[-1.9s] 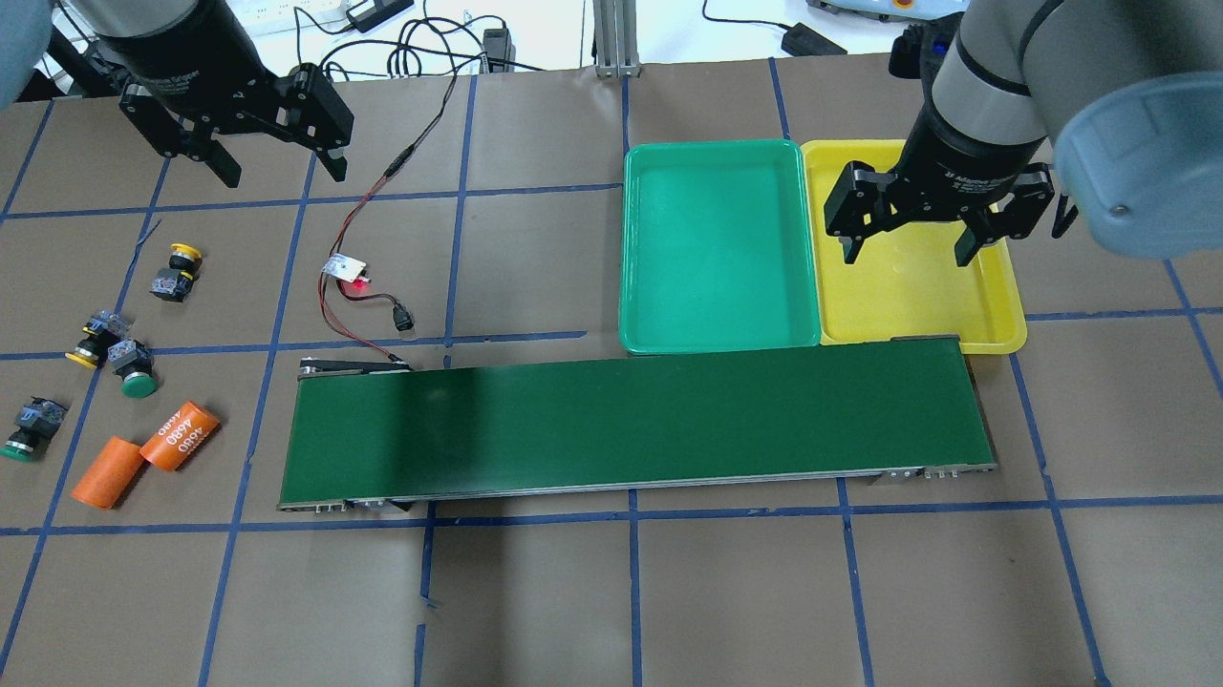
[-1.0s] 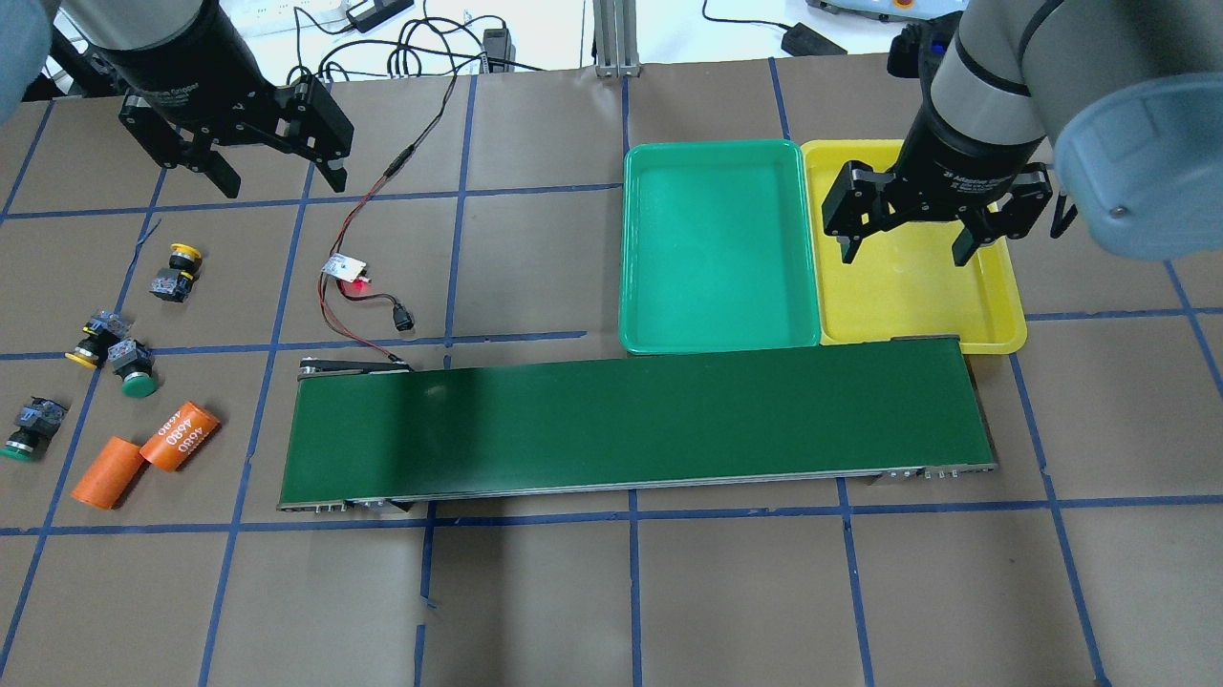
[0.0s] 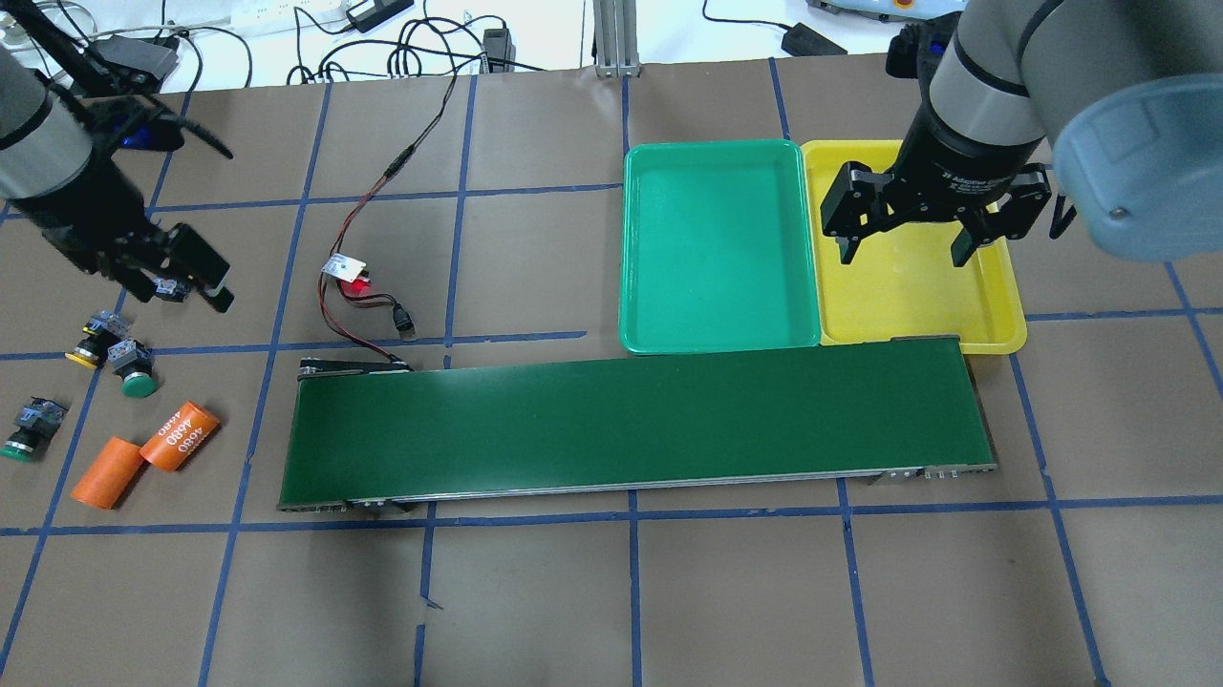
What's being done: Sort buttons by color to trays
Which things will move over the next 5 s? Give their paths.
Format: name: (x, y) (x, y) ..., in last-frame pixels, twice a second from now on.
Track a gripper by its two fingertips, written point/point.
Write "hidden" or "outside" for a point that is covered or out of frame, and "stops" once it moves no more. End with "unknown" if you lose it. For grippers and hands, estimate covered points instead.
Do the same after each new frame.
orange cylinder with white lettering: (180, 435) (180, 435) (180, 436) (186, 440) (201, 409) (260, 382) (307, 404) (355, 427) (376, 431) (390, 431) (406, 427)
robot's left gripper: (156, 296)/(228, 305) (136, 382)/(184, 411) (170, 411)/(210, 446) (188, 429)/(210, 446) (188, 392)/(211, 414) (277, 356)/(291, 390) (346, 371)/(353, 408) (371, 409)/(376, 448) (352, 362)/(363, 434) (214, 342)/(241, 404) (72, 384)/(118, 423)

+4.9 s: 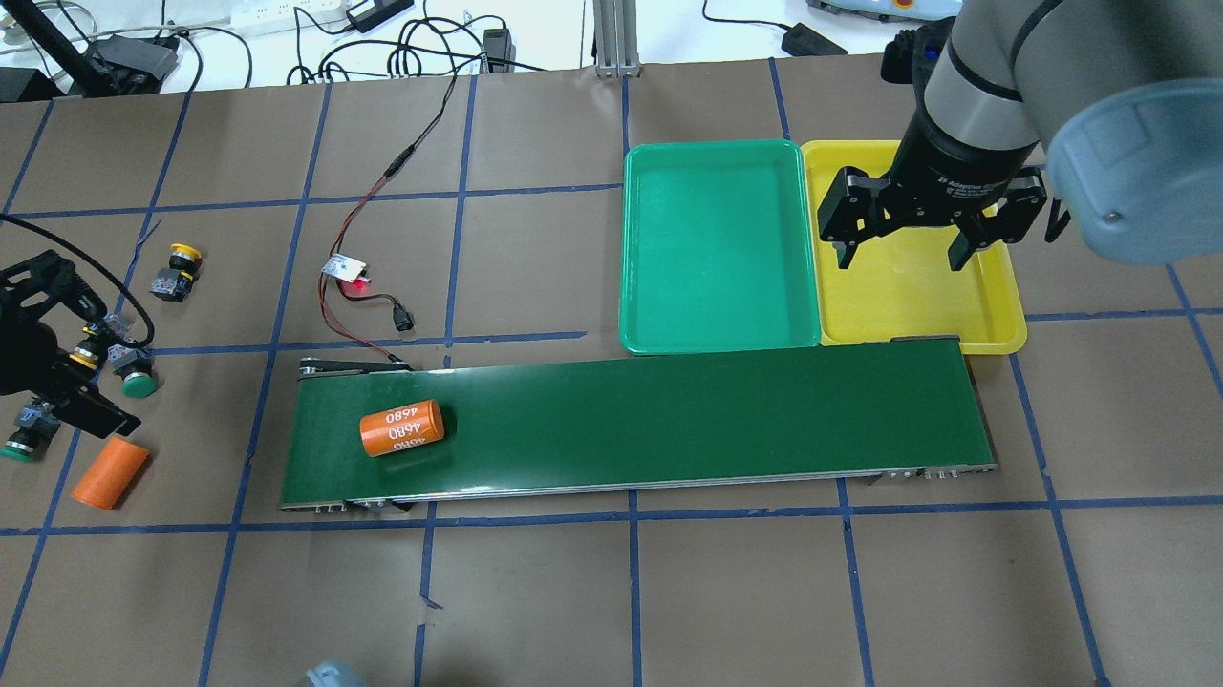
orange cylinder with white lettering: (401, 427) (419, 426) (435, 425) (452, 424) (469, 423) (485, 423) (501, 422) (518, 421) (535, 420) (551, 418) (568, 418)
plain orange cylinder: (109, 471) (109, 471) (106, 468) (103, 464) (133, 457) (213, 444) (293, 432) (351, 430) (363, 428) (378, 425) (394, 427)
robot's left gripper: (92, 381)/(135, 425) (54, 411)/(108, 434) (88, 465)/(132, 492) (103, 463)/(138, 492) (109, 437)/(127, 462) (224, 363)/(230, 399) (326, 367)/(327, 405) (356, 417)/(359, 455) (335, 368)/(342, 440) (185, 304)/(206, 365) (121, 278)/(172, 308)
robot's right gripper: (846, 260)/(948, 263) (844, 286)/(944, 289) stops

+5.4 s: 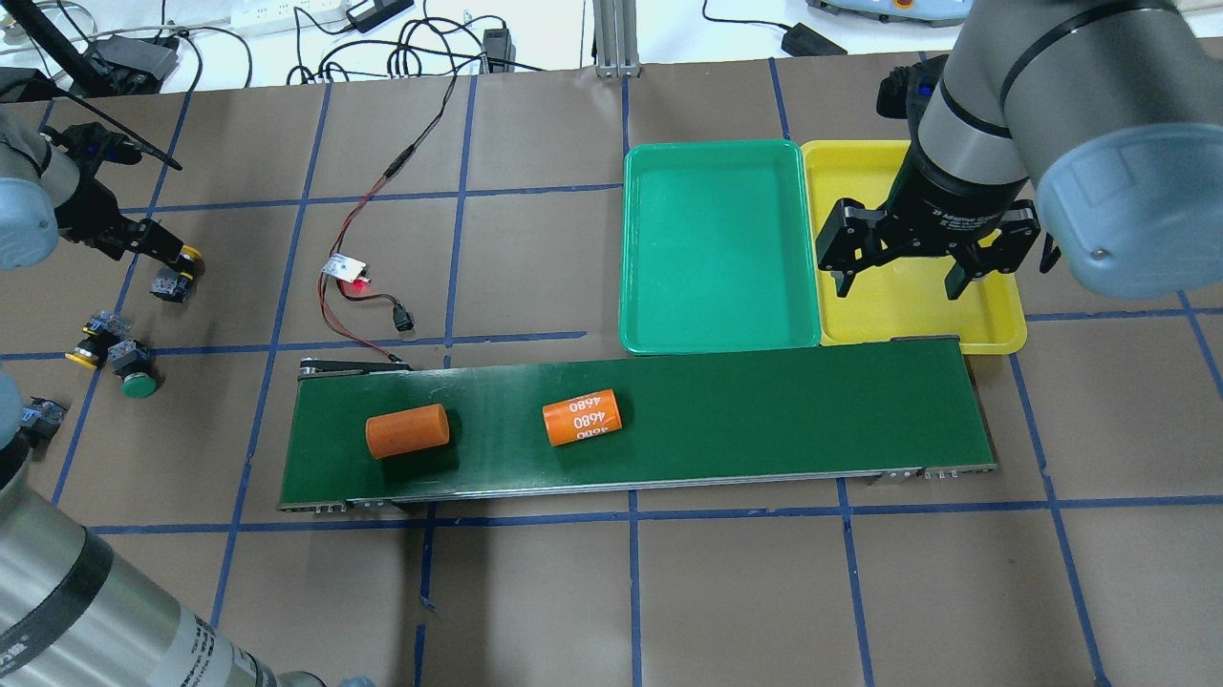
orange cylinder with white lettering: (581, 418) (597, 416) (615, 414) (630, 414) (646, 412) (663, 411) (679, 410) (695, 410) (709, 408) (726, 407) (743, 406)
plain orange cylinder: (407, 429) (423, 429) (439, 427) (455, 425) (471, 425) (487, 424) (503, 424) (519, 423) (533, 422) (550, 421) (567, 420)
yellow push button: (178, 273) (178, 273) (179, 267) (197, 266) (258, 329) (318, 391) (349, 431) (375, 435) (390, 435) (405, 434) (422, 433)
robot's left gripper: (122, 256)/(180, 267) (147, 271)/(200, 276) (164, 269)/(189, 272) (186, 251)/(210, 260) (248, 319)/(262, 341) (318, 391)/(323, 421) (344, 414)/(349, 455) (305, 355)/(319, 425) (158, 316)/(196, 363) (112, 327)/(171, 337) (95, 340)/(162, 335)

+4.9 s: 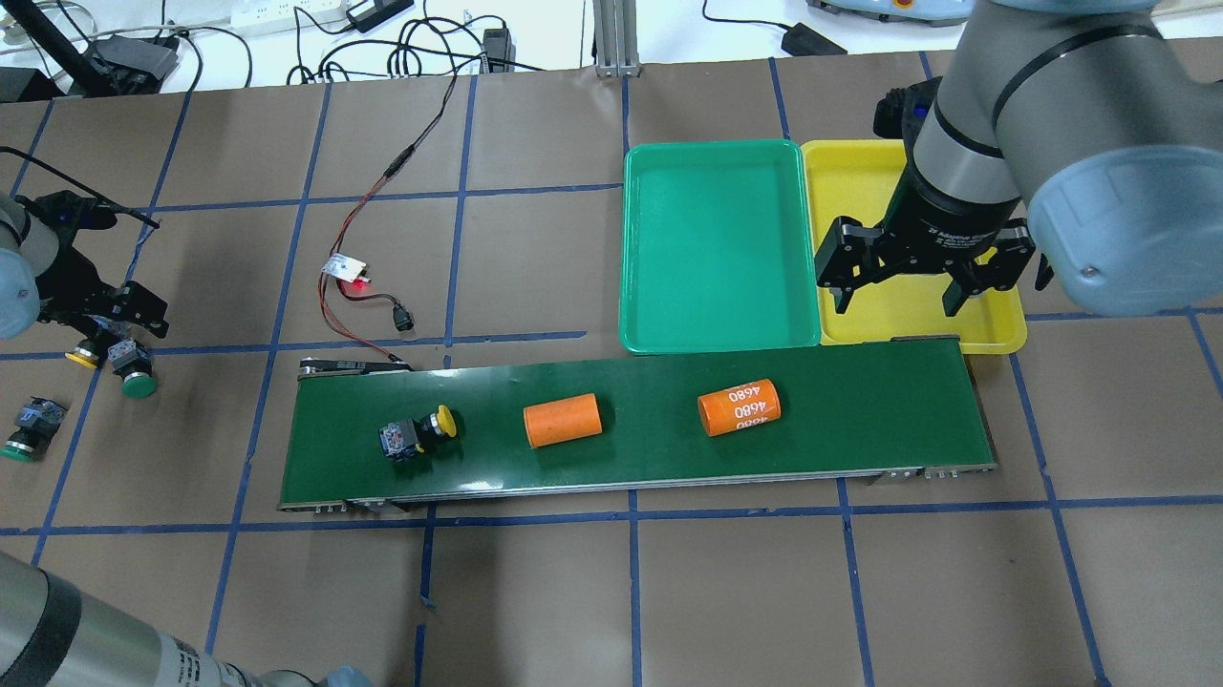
orange cylinder with white lettering: (738, 406) (756, 406) (773, 405) (789, 404) (807, 402) (825, 401) (842, 400) (859, 399) (876, 399) (893, 397) (912, 397)
plain orange cylinder: (562, 420) (580, 419) (596, 417) (613, 416) (631, 416) (647, 414) (664, 414) (681, 412) (699, 412) (715, 410) (732, 410)
yellow push button: (417, 433) (435, 431) (452, 431) (468, 429) (485, 429) (502, 427) (519, 427) (536, 426) (552, 426) (568, 423) (585, 422)
green push button: (132, 368) (132, 368) (129, 367) (135, 359) (197, 348) (302, 357) (378, 380) (394, 403) (399, 414) (411, 414) (428, 414)
robot's left gripper: (98, 333)/(164, 333) (98, 366)/(162, 352) (105, 381)/(157, 367) (118, 361)/(146, 355) (192, 356)/(222, 344) (295, 375)/(321, 354) (373, 399)/(390, 373) (385, 421)/(402, 395) (382, 431)/(401, 401) (360, 449)/(393, 391) (254, 391)/(280, 324)
robot's right gripper: (843, 304)/(942, 307) (845, 304)/(945, 307) (846, 287)/(946, 295) (833, 256)/(919, 306) (816, 231)/(887, 295) (801, 232)/(859, 300) (769, 242)/(820, 310) (751, 245)/(794, 315) (709, 261)/(746, 331) (704, 267)/(740, 336) (692, 277)/(728, 344)

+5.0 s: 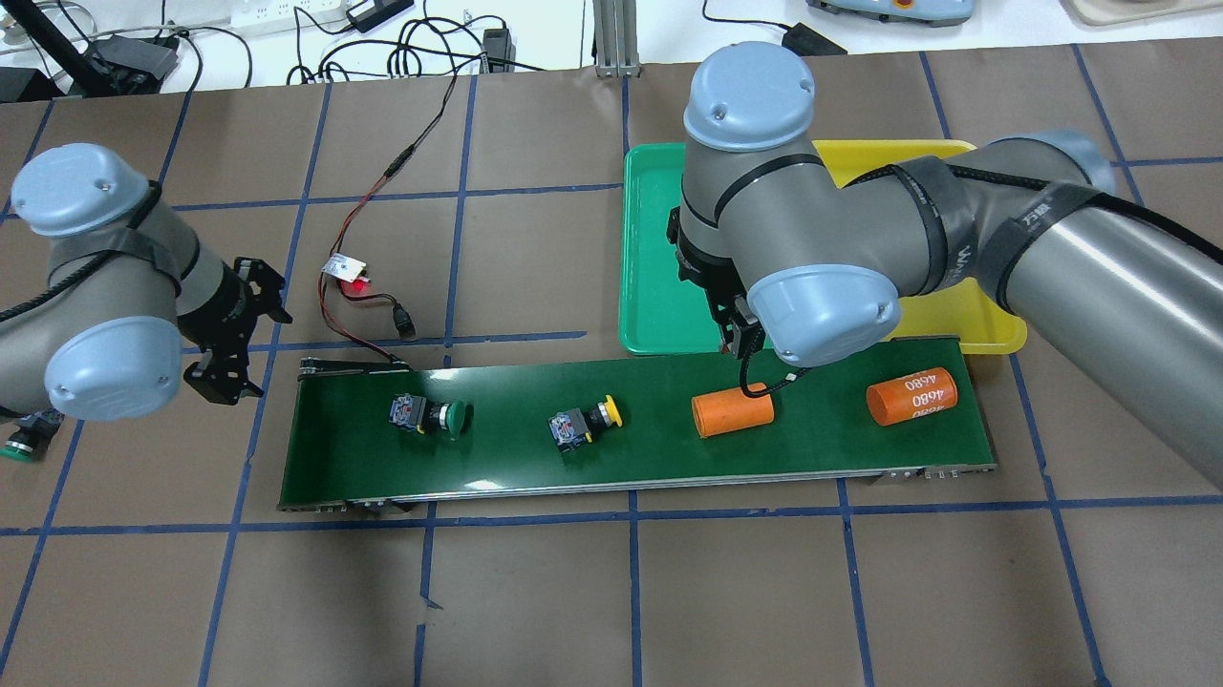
orange cylinder with white lettering: (912, 397) (929, 396) (946, 396) (965, 396) (990, 402) hidden (1089, 426) (1111, 446) (1127, 462) stops
plain orange cylinder: (732, 410) (749, 409) (766, 408) (784, 406) (802, 405) (819, 403) (836, 403) (852, 401) (868, 400) (884, 399) (901, 397)
yellow push button: (585, 422) (602, 421) (619, 420) (637, 420) (654, 418) (672, 415) (707, 382) (797, 308) (869, 260) (899, 261) (904, 261)
green push button: (428, 414) (445, 413) (461, 413) (478, 412) (494, 411) (511, 410) (527, 409) (542, 408) (556, 408) (571, 407) (588, 405)
yellow push button: hidden hidden hidden (97, 340) (97, 340) (97, 340) (97, 338) (104, 333) (181, 345) (304, 378) (372, 404)
robot's left gripper: (256, 391)/(282, 324) (119, 366)/(161, 302) (28, 329)/(96, 287) (21, 316)/(88, 299) (53, 332)/(115, 324) (71, 347)/(126, 343) (94, 350)/(114, 348) (95, 342)/(118, 331) (179, 361)/(198, 341) (306, 400)/(316, 377) (387, 421)/(392, 398)
robot's right gripper: (692, 277)/(728, 344) (665, 288)/(700, 353) (634, 322)/(669, 382) (645, 338)/(681, 397) (656, 367)/(692, 425) (672, 392)/(698, 433) (698, 376)/(712, 396) (810, 298)/(826, 318) (875, 220)/(891, 238) (919, 219)/(937, 237) (917, 198)/(966, 246)

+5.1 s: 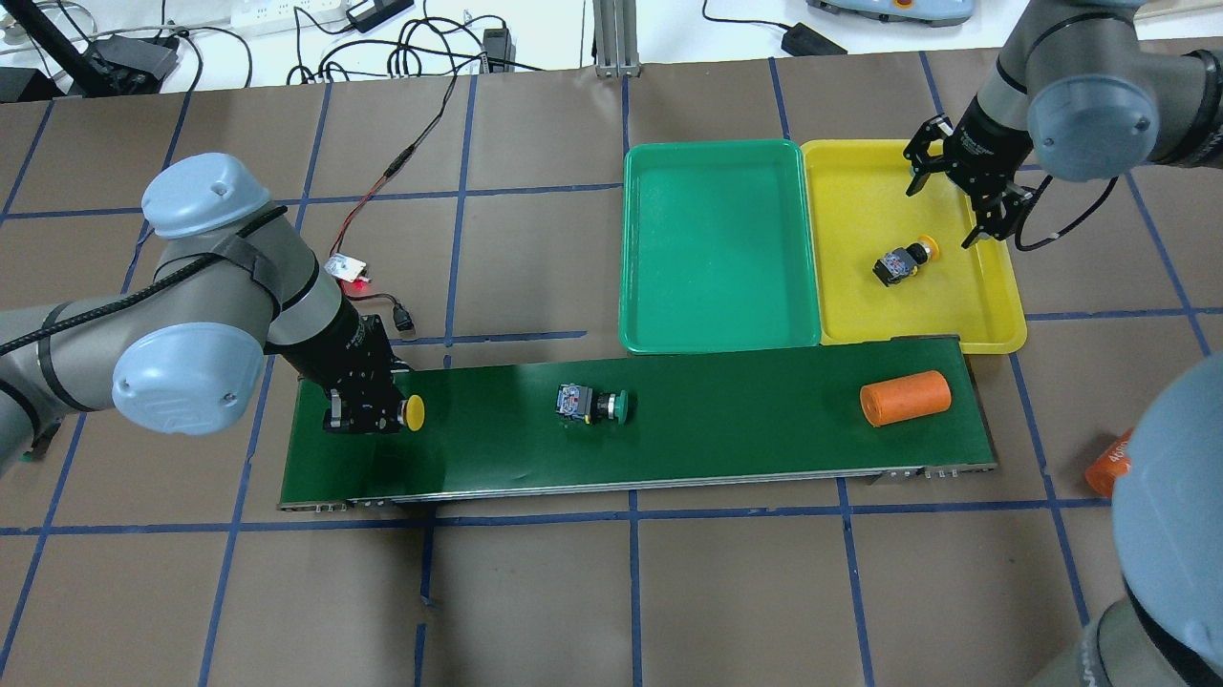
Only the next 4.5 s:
plain orange cylinder: (906, 397) (921, 396) (937, 395) (953, 395) (969, 393) (1003, 388) (1038, 387) (1059, 395) stops
green push button: (592, 405) (608, 404) (624, 403) (638, 403) (652, 402) (668, 401) (683, 399) (697, 393) (713, 324) (733, 245)
yellow push button: (388, 410) (406, 416) (429, 420) (443, 419) (458, 418) (473, 417) (488, 415) (503, 414) (519, 413) (535, 412)
green push button: (33, 429) hidden (33, 429) (33, 429) (33, 429) (33, 429) (32, 429) (31, 429) (63, 415) (104, 398)
robot's left gripper: (392, 428)/(397, 405) (387, 429)/(394, 396) (268, 399)/(298, 330) (70, 409)/(130, 348) outside/(65, 395) outside/(51, 415) outside/(55, 420) (19, 429)/(55, 427) (13, 411)/(40, 403) (82, 403)/(107, 385)
robot's right gripper: (917, 191)/(967, 240) (874, 182)/(933, 235) (798, 234)/(858, 294) (738, 285)/(788, 346) (707, 300)/(742, 363) (675, 327)/(708, 389) (676, 345)/(708, 406) (689, 359)/(715, 409) (700, 350)/(711, 372) (730, 236)/(742, 258)

